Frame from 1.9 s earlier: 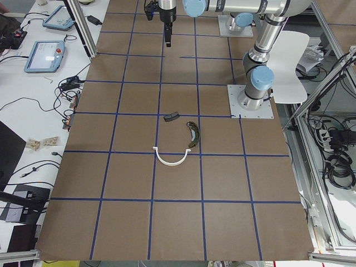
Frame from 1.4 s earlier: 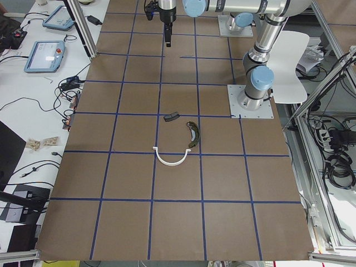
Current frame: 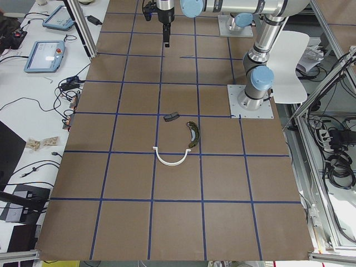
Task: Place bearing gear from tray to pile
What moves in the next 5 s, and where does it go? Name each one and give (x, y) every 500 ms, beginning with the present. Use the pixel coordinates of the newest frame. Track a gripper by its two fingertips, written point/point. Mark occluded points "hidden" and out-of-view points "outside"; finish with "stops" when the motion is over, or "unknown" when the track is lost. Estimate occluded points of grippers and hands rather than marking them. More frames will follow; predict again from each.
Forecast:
robot's right gripper: outside outside outside outside outside outside outside outside outside outside (155, 3)/(156, 2)

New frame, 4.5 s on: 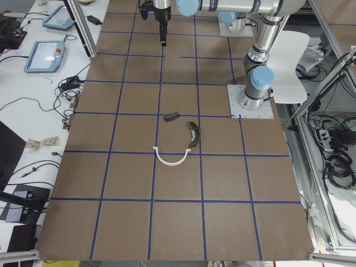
small black bearing gear: hidden hidden hidden (156, 42) (160, 50) (162, 55) stops
robot's left gripper: (164, 47)/(165, 35) (164, 47)/(165, 35) (165, 47)/(165, 35) (165, 46)/(166, 35) (165, 47)/(166, 35) (165, 47)/(166, 36) (162, 46)/(163, 34) (156, 44)/(158, 34) (159, 49)/(161, 40) (161, 57)/(162, 48) (162, 60)/(164, 52)
robot's right gripper: outside (155, 3)/(156, 1) (152, 26)/(153, 24) (158, 47)/(159, 45) (163, 54)/(163, 52) (160, 52)/(161, 47) (153, 22)/(154, 14) outside outside outside outside

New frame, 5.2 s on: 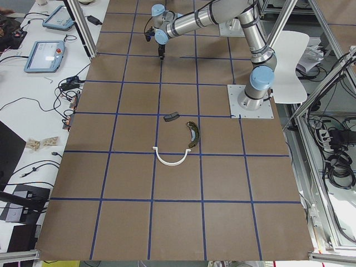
small black bearing gear: (162, 58) (160, 66) (158, 75) (158, 86) (162, 104) (167, 123) (169, 131) stops
robot's left gripper: (163, 59)/(163, 53) (162, 57)/(162, 55) (157, 63)/(158, 60) (158, 88)/(159, 86) (163, 114)/(164, 111) (168, 129)/(169, 125) (167, 134)/(169, 127) (158, 116)/(162, 104) (155, 85)/(157, 74) (159, 63)/(160, 54) (156, 58)/(157, 49)
robot's right gripper: outside outside outside outside (156, 20)/(157, 19) (158, 46)/(158, 45) (157, 54)/(159, 51) (150, 26)/(153, 19) outside outside outside

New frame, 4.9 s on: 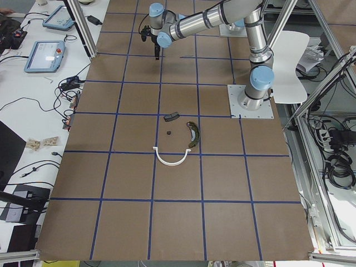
small black bearing gear: hidden hidden (157, 59) (156, 59) (155, 58) (159, 89) (162, 123) (167, 127) stops
robot's left gripper: (157, 59)/(158, 50) (156, 60)/(156, 52) (157, 61)/(157, 54) (156, 59)/(156, 57) (152, 65)/(152, 62) (154, 94)/(154, 91) (163, 124)/(164, 120) (167, 128)/(168, 125) (169, 128)/(170, 124) (167, 129)/(168, 123) (160, 111)/(162, 102)

